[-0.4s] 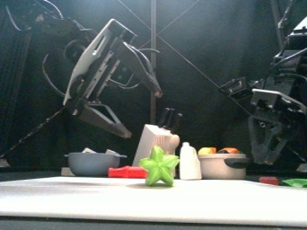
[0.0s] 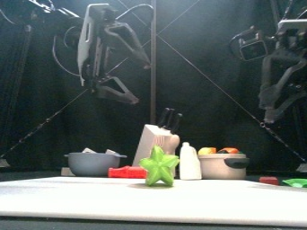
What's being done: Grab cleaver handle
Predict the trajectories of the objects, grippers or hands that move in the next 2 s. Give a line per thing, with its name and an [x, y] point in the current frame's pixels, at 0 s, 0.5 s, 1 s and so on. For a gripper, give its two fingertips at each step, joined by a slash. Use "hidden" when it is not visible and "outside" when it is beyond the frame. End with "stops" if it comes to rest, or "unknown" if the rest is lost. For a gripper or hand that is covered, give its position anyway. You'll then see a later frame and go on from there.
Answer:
robot's left gripper: [138, 100]/[149, 71] [131, 95]/[132, 84] [107, 84]/[104, 73] [100, 90]/[96, 77] [98, 93]/[94, 79]
robot's right gripper: [261, 94]/[267, 113] [305, 102]/outside outside outside outside

